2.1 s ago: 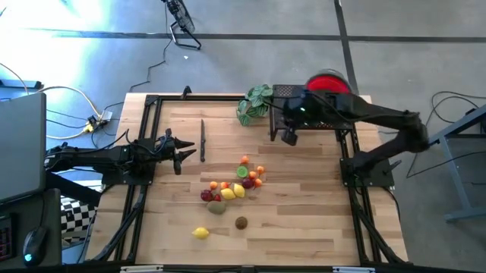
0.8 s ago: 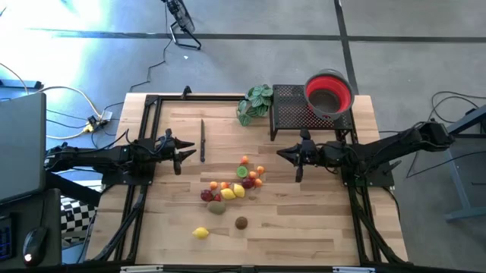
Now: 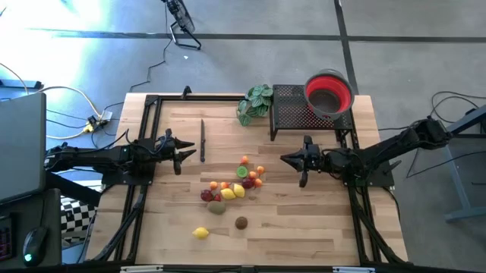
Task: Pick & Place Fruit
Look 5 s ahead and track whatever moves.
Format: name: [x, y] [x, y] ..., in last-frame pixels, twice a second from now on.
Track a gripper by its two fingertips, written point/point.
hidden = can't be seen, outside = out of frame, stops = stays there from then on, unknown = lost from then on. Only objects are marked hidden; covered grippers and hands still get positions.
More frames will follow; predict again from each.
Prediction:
robot's right gripper: [280, 157]/[280, 157] [275, 161]/[275, 161] [263, 169]/[263, 169] [262, 163]/[262, 163] [258, 151]/[258, 151] [254, 158]/[254, 158] [253, 161]/[253, 161] [250, 156]/[249, 154] [252, 162]/[248, 148] [259, 168]/[254, 155] [256, 175]/[253, 163]

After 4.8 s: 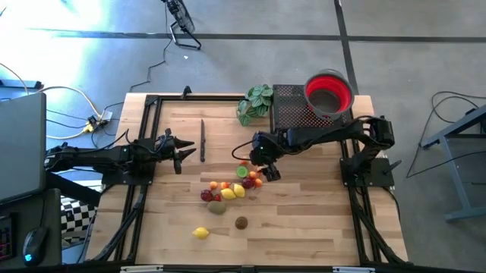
small orange peach: [260, 169] hidden hidden hidden hidden hidden hidden hidden hidden hidden [286, 113]
robot's right gripper: [256, 172]/[253, 160] [260, 177]/[256, 165] [260, 176]/[256, 164] [260, 176]/[256, 164] [259, 176]/[256, 164] [261, 176]/[259, 165] [260, 176]/[258, 165] [261, 174]/[260, 167] [261, 171]/[260, 165] [264, 150]/[265, 144] [279, 122]/[282, 115]

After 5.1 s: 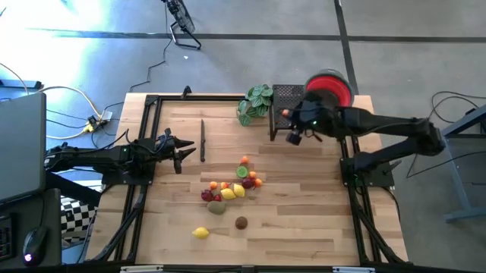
small orange peach: [286, 113] hidden hidden hidden hidden hidden hidden hidden [316, 96] stops
robot's right gripper: [284, 115]/[287, 109] [303, 93]/[308, 88] [315, 86]/[321, 83] [315, 92]/[321, 89] [315, 94]/[323, 89] [319, 88]/[328, 83] [290, 109]/[293, 103] [273, 134]/[274, 127] [261, 160]/[261, 154] [260, 181]/[259, 174] [255, 181]/[254, 175]

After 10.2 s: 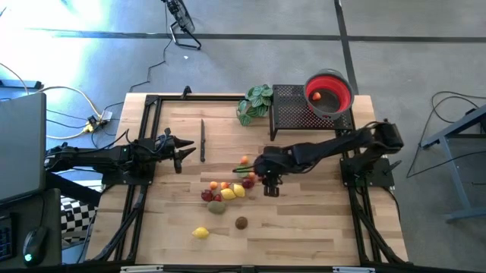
small orange peach: [260, 178] [267, 157] [281, 130] hidden hidden hidden hidden hidden hidden hidden hidden
robot's right gripper: [259, 179]/[260, 173] [266, 158]/[268, 151] [280, 133]/[283, 127] [295, 110]/[300, 105] [311, 91]/[317, 87] [315, 93]/[321, 90] [317, 99]/[322, 95] [315, 99]/[324, 94] [318, 94]/[326, 88] [291, 113]/[293, 109] [270, 141]/[270, 136]

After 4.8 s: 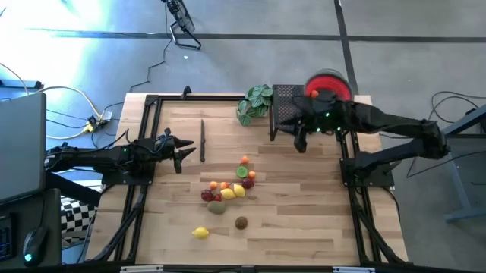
robot's right gripper: [278, 129]/[279, 124] [263, 150]/[263, 147] [257, 159]/[257, 159] [250, 160]/[250, 160] [263, 141]/[263, 141] [273, 131]/[273, 131] [270, 142]/[270, 142] stops

